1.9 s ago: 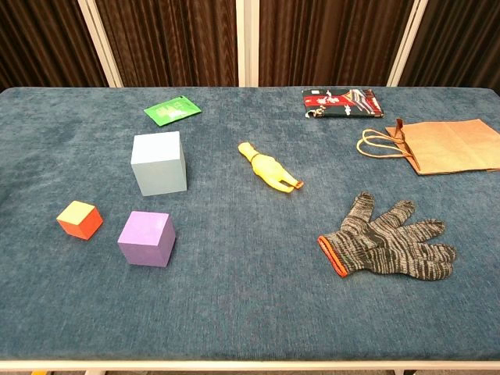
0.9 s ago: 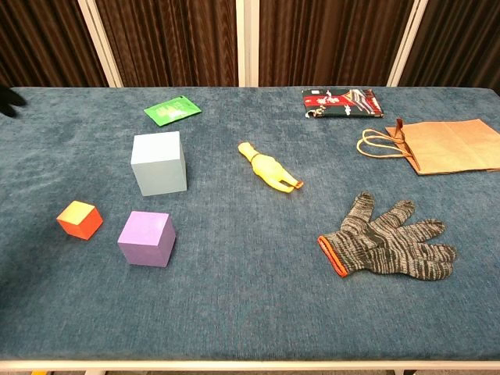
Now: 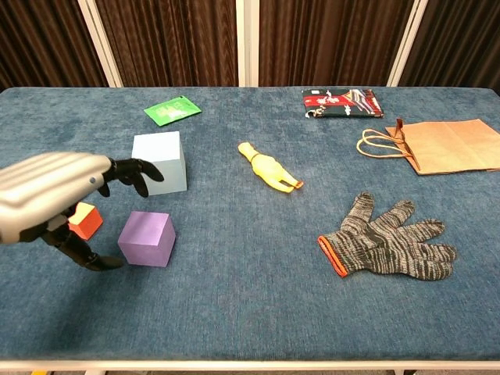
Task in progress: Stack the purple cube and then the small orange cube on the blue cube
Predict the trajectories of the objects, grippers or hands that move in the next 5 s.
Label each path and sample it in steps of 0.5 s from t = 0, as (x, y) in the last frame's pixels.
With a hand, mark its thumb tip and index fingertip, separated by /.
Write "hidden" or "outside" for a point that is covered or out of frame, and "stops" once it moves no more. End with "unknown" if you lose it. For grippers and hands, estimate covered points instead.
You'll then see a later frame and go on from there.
purple cube: (147, 238) (147, 238) (143, 240) (104, 188) (122, 127) (155, 125) (153, 125) (153, 126) (154, 129) (153, 134) (153, 134)
left robot hand: (123, 263)/(162, 180) (136, 270)/(175, 195) (142, 254)/(172, 198) (102, 200)/(128, 141) (120, 134)/(148, 83) (152, 129)/(181, 88) (152, 129)/(178, 89) (153, 130)/(175, 90) (154, 132)/(177, 93) (155, 138)/(175, 98) (145, 133)/(172, 77)

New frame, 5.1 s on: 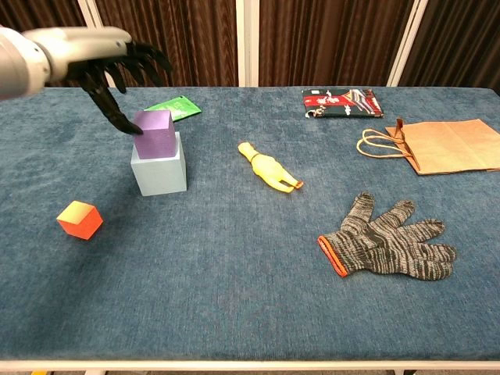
small orange cube: (80, 220) (80, 220) (80, 220) (80, 220) (80, 220) (80, 220) (80, 220) (75, 223) (52, 182) (47, 102) (100, 84)
left robot hand: (143, 132)/(172, 73) (27, 152)/(64, 79) (17, 209)/(61, 151) (52, 230)/(95, 175) (69, 229)/(109, 182) (73, 230)/(111, 187) (73, 233)/(110, 192) (74, 233)/(105, 197) (52, 191)/(79, 155) (49, 109)/(73, 72) (104, 89)/(125, 56)

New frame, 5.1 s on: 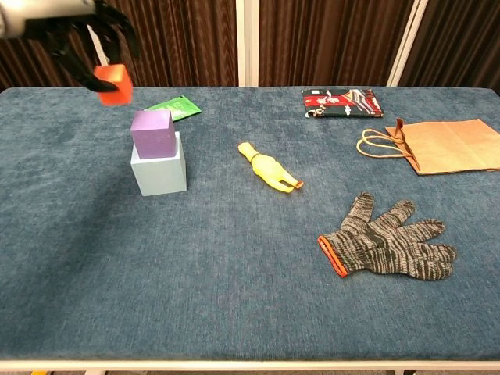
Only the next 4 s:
small orange cube: (113, 84) (134, 88) (145, 103) (152, 106) (153, 110) (150, 107) stops
left robot hand: (118, 88)/(137, 56) (140, 92)/(157, 62) (152, 107)/(168, 77) (160, 110)/(173, 82) (160, 113)/(174, 86) (157, 110)/(171, 84) (154, 113)/(170, 84) outside outside

